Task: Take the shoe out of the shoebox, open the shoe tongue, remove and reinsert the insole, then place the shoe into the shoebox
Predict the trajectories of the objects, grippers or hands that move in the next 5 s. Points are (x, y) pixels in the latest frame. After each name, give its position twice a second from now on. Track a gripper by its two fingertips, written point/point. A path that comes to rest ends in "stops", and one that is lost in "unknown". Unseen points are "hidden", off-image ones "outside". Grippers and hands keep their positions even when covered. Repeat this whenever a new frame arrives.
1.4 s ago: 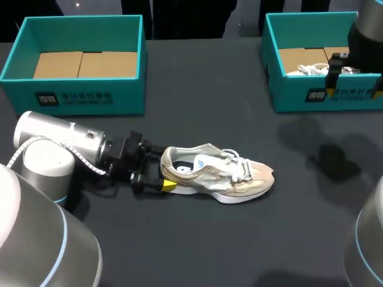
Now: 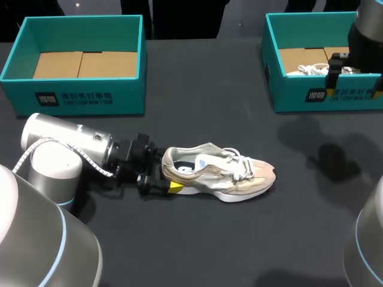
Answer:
robot's right gripper: (331, 96)/(368, 97) (331, 96)/(368, 97) (327, 98)/(364, 100) (275, 115)/(315, 120) (260, 112)/(300, 116) (215, 133)/(254, 135) (193, 137)/(231, 137) (172, 151)/(209, 147) (177, 156)/(211, 150) (186, 161)/(218, 152) (191, 165)/(221, 155)

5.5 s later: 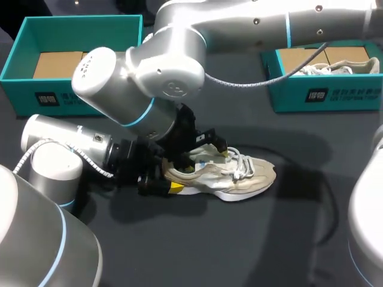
robot's right gripper: (198, 168)/(225, 157) (204, 166)/(225, 157) (209, 163)/(224, 157) (218, 160)/(219, 160) (233, 155)/(235, 155) (240, 155)/(241, 155) (252, 160)/(254, 160) (255, 167)/(265, 167) (265, 159)/(284, 161) (263, 142)/(281, 141) (238, 132)/(238, 132)

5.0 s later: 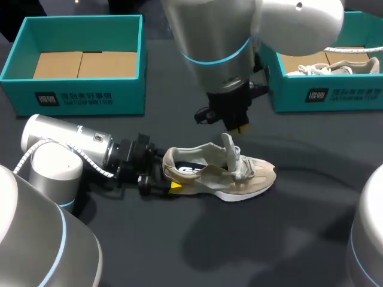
robot's right gripper: (238, 132)/(238, 132) (200, 135)/(201, 135) (198, 139)/(198, 139) (175, 156)/(176, 156) (175, 161)/(175, 161) (178, 162)/(178, 162) (186, 166)/(186, 166) (190, 165)/(190, 165) (200, 170)/(200, 170) (212, 175)/(214, 166) (212, 182)/(214, 171)

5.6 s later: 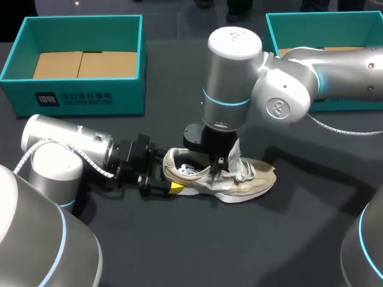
black insole with white logo: (218, 176) (218, 175) (218, 173) (220, 171) (216, 168) (208, 165) (203, 163) (199, 161) stops
robot's right gripper: (213, 182)/(213, 180) (217, 178)/(217, 176) (214, 172)/(214, 171) (215, 166)/(215, 165) (222, 164)/(221, 162) (201, 161)/(201, 160) (196, 160)/(194, 153) (196, 157)/(193, 146) (189, 165)/(188, 147) (183, 165)/(185, 146) (183, 161)/(184, 154)

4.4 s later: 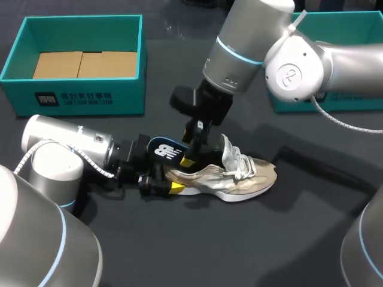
black insole with white logo: (199, 161) (199, 161) (197, 161) (191, 158) (185, 154) (179, 143) (175, 119) (175, 95) (181, 73) (201, 76) (232, 84)
robot's right gripper: (183, 166)/(184, 145) (183, 161)/(184, 153) (183, 163)/(184, 156) (182, 162)/(182, 159) (169, 158)/(169, 157) (166, 151)/(165, 150) (151, 105)/(150, 104) (156, 91)/(155, 90) (167, 67)/(167, 67) (192, 58)/(192, 57) (221, 66)/(221, 65)

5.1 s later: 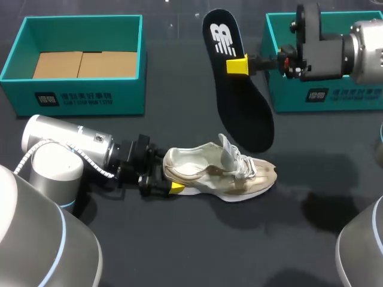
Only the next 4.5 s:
beige and white sneaker: (219, 173) (219, 173) (219, 173) (219, 173) (219, 173) (215, 172) (210, 170) (207, 169) stops
black insole with white logo: (239, 85) (255, 96) (271, 107) (269, 114) (266, 116) (265, 117) (266, 118) stops
robot's left gripper: (186, 165)/(184, 187) (186, 165)/(184, 187) (186, 165)/(184, 187) (186, 165)/(184, 187) (186, 165)/(184, 187) (185, 166)/(182, 189) (177, 165)/(176, 190) (173, 161)/(172, 185) (174, 161)/(172, 184) (166, 156)/(164, 180)
robot's right gripper: (225, 67)/(225, 66) (253, 79)/(253, 79) (261, 88)/(261, 87) (261, 97)/(261, 97) (259, 99)/(259, 98) (260, 101)/(260, 100) (261, 103)/(261, 102) stops

